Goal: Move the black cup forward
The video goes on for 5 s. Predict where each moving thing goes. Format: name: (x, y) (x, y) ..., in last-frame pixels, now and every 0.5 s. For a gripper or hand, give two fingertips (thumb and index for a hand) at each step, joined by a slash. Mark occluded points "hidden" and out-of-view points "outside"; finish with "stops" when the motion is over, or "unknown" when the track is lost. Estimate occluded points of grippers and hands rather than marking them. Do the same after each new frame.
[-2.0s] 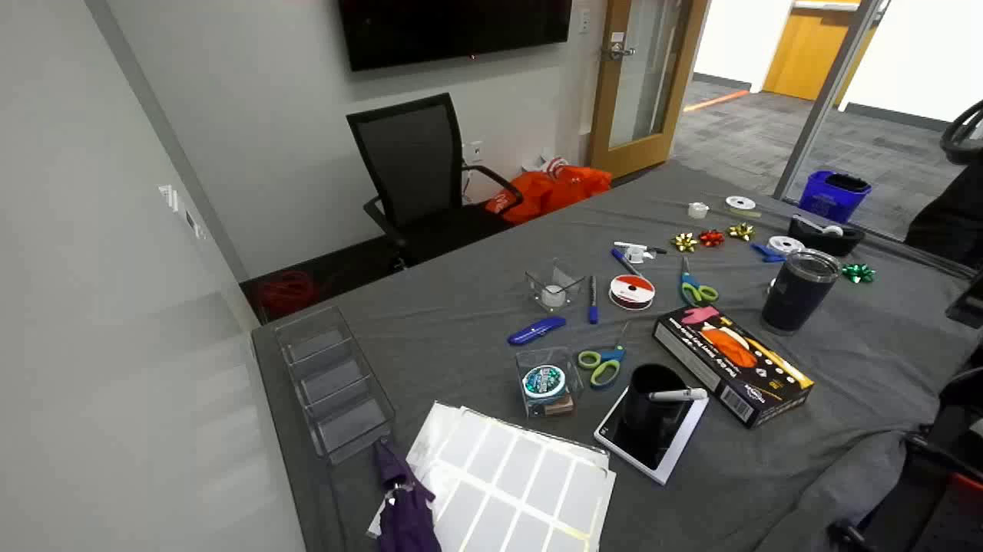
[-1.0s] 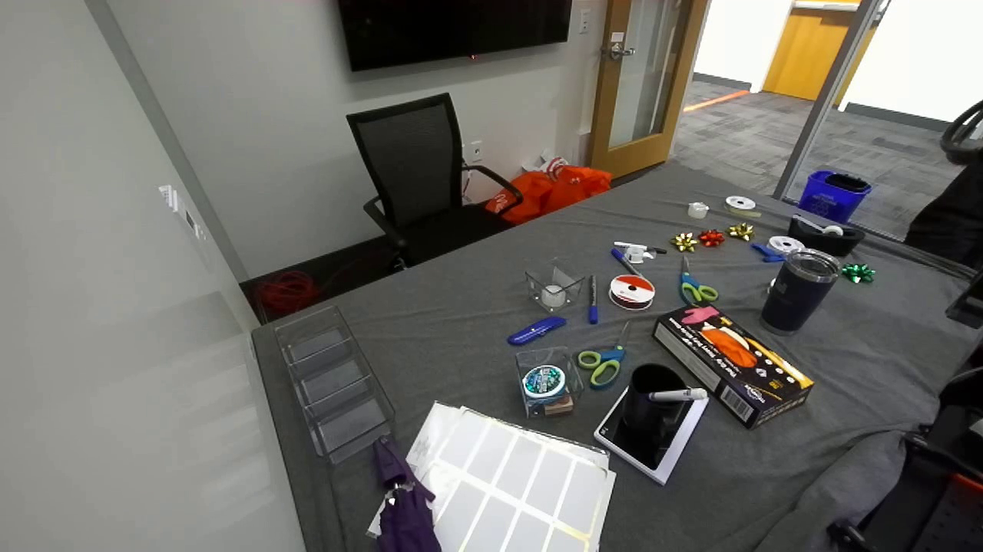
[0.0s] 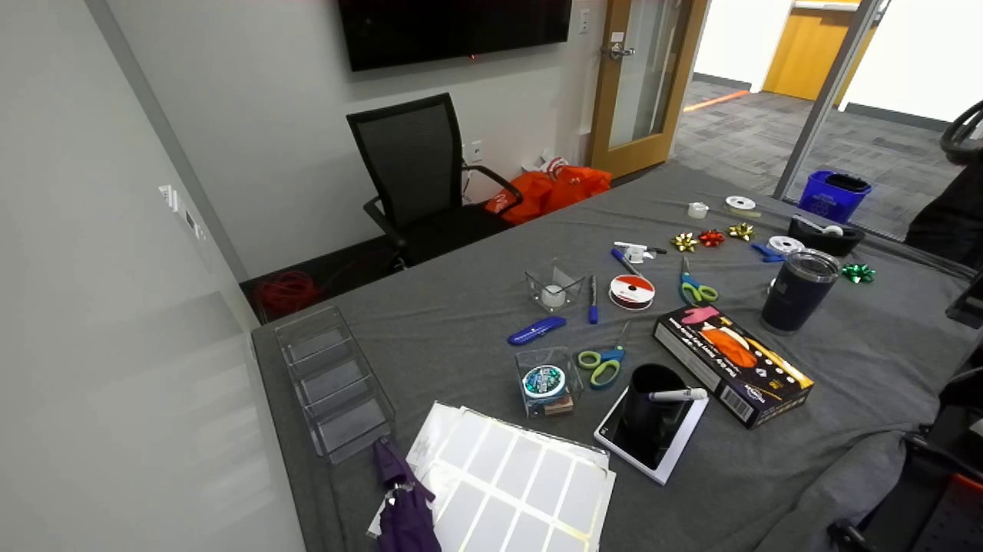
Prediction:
gripper: outside/(963, 309) outside/(963, 309) outside/(963, 309) outside/(963, 309) outside/(963, 309) outside/(963, 309) outside/(916, 326) (884, 324)/(807, 340) (813, 361)/(743, 371) (789, 383)/(725, 394) (781, 381)/(718, 391)

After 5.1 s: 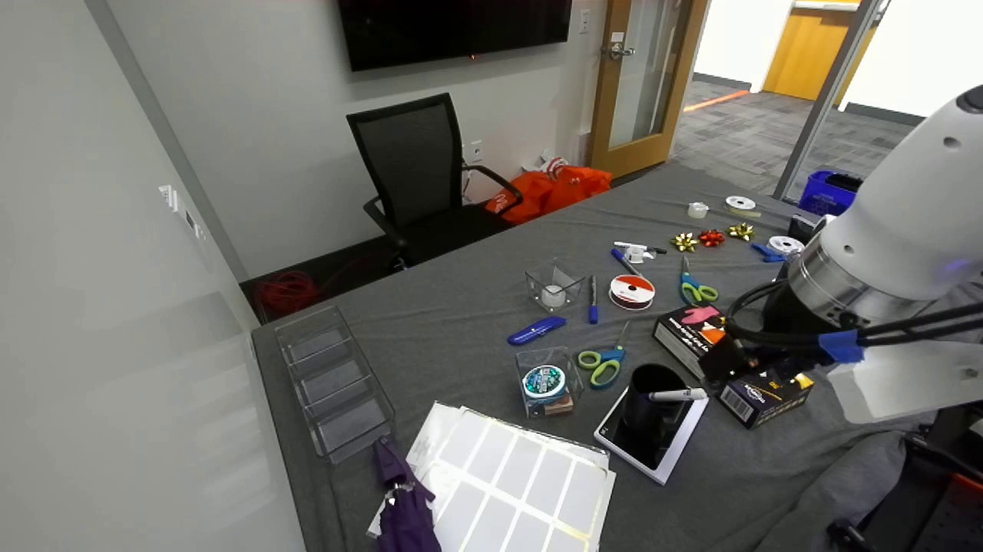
black cup: (653, 403) (653, 403) (653, 403) (653, 403) (653, 403) (651, 403) (650, 403) (645, 397) (631, 379) hidden hidden
human hand: outside outside outside outside outside outside outside outside (971, 146)/(980, 155) (938, 153)/(948, 162) (905, 159)/(917, 169)
gripper: (773, 375)/(711, 387) (745, 398)/(685, 411) (725, 405)/(666, 414) (710, 431)/(651, 438) (690, 441)/(633, 444) (671, 445)/(639, 446) (658, 446)/(647, 446) (654, 443)/(642, 443) (637, 432)/(624, 430) (590, 389)/(578, 385) (549, 339)/(539, 334)

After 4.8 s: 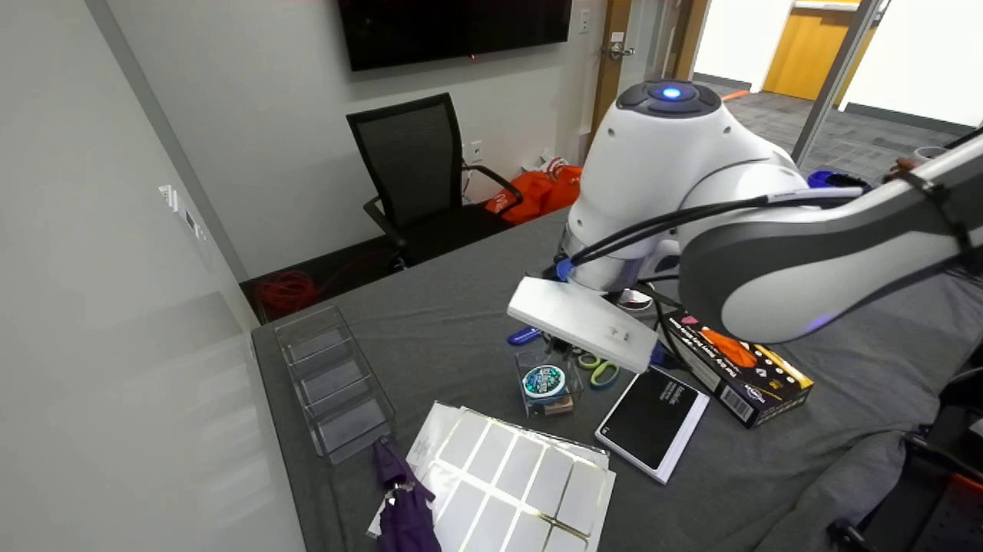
human hand: (905, 159)/(917, 169) outside (860, 187)/(869, 204) (849, 201)/(862, 218) outside outside outside outside outside outside outside
gripper: (564, 353)/(552, 348) (528, 328)/(519, 322) (508, 320)/(500, 314) (499, 327)/(493, 321) (507, 348)/(500, 344) (507, 344)/(498, 342) (512, 343)/(503, 343) (508, 336)/(499, 339) (508, 334)/(500, 338) (504, 321)/(487, 332) (511, 306)/(475, 327)

